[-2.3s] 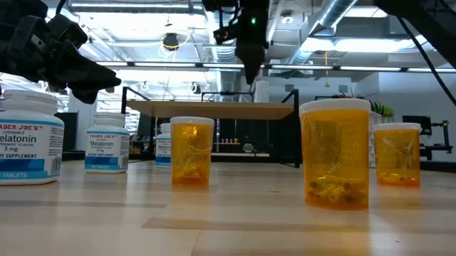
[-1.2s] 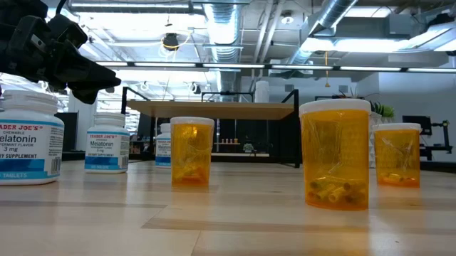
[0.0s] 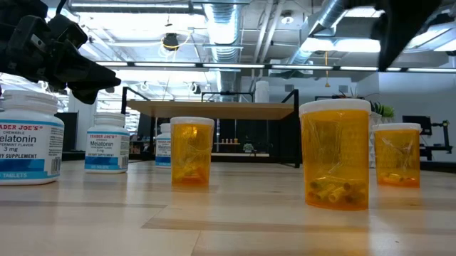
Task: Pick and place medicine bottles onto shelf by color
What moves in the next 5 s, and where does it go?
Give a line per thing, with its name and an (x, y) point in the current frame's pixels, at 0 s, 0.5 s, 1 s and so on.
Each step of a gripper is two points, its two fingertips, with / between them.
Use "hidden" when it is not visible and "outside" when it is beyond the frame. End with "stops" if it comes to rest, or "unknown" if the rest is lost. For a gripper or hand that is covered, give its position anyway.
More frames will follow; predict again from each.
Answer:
amber pill bottle with white cap: (398, 155) (398, 155) (398, 155) hidden (274, 153) (271, 153) (271, 153) (271, 153) hidden hidden hidden
amber pill bottle with white cap: (336, 154) (336, 154) (336, 154) (336, 154) (336, 154) (336, 154) (336, 154) (336, 154) (277, 153) (255, 152) (232, 152)
robot's right gripper: (390, 62)/(384, 73) outside (421, 165)/(428, 161) (342, 160)/(350, 157) (282, 152)/(290, 152) (328, 136)/(333, 139) outside/(453, 90) (404, 100)/(405, 136) (282, 142)/(294, 155) (239, 146)/(250, 153) (243, 112)/(251, 121)

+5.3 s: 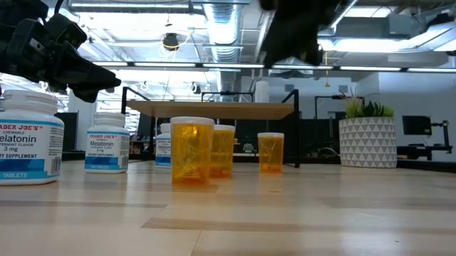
robot's left gripper: (120, 83)/(115, 79) (119, 83)/(113, 77) (121, 84)/(114, 77) (121, 84)/(114, 76) (121, 84)/(114, 76) (120, 84)/(114, 76) (120, 84)/(114, 76) (120, 84)/(114, 76) (120, 84)/(114, 76) (129, 80)/(123, 74) (172, 81)/(164, 81)
robot's right gripper: (263, 50)/(266, 64) outside (349, 17)/(345, 23) (342, 47)/(336, 54) (337, 65)/(333, 71) (356, 65)/(349, 71) (360, 63)/(353, 70) (359, 72)/(353, 77) (362, 84)/(355, 89) stops

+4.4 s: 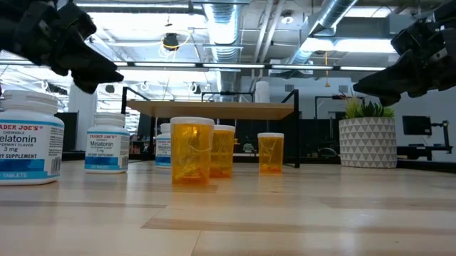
white melatonin bottle: (170, 146) (170, 146) (170, 146) (170, 146) (169, 145) (168, 145) (168, 140) (175, 105) (182, 67) (179, 92) (175, 95)
robot's left gripper: (124, 78)/(118, 71) (164, 76)/(157, 75) (181, 113)/(171, 117) (178, 120)/(168, 125) (183, 134)/(173, 140) (179, 137)/(168, 142) (175, 139)/(168, 141) (181, 76)/(173, 74) (183, 68)/(182, 67) (181, 92)/(179, 91) (179, 92)/(176, 92)

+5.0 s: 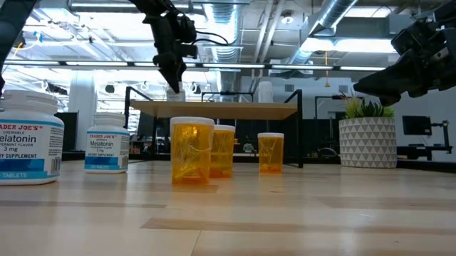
robot's left gripper: (179, 92)/(176, 92) (184, 91)/(181, 91) (182, 91)/(180, 91) (185, 90)/(181, 91) (195, 86)/(190, 87) (172, 67)/(161, 55) (122, 61)/(111, 45) (112, 83)/(99, 74) (114, 91)/(99, 81) (119, 102)/(97, 93) (124, 122)/(103, 117)

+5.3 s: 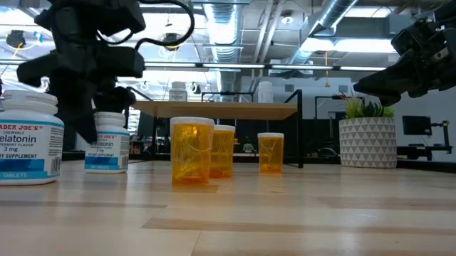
white melatonin bottle: (108, 143) (108, 143) (112, 139) (133, 118) (154, 98) (171, 80) (175, 75) (172, 80) (175, 85) (175, 88) (175, 91)
robot's left gripper: (120, 143)/(97, 142) (128, 144)/(104, 143) (128, 143)/(111, 143) (154, 77)/(143, 75) (176, 56)/(171, 55) (178, 88)/(174, 88) (181, 76)/(177, 75) (177, 81)/(173, 80) (180, 85)/(176, 84) (180, 88)/(178, 88) (181, 89)/(176, 88)

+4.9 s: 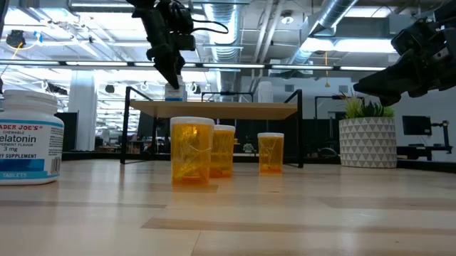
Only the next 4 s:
robot's left gripper: (180, 89)/(176, 88) (181, 87)/(176, 89) (192, 59)/(189, 59) (176, 42)/(168, 30) (163, 31)/(154, 13) (136, 19)/outside (98, 36)/(78, 12) (69, 54)/(36, 31) (64, 90)/(25, 78)

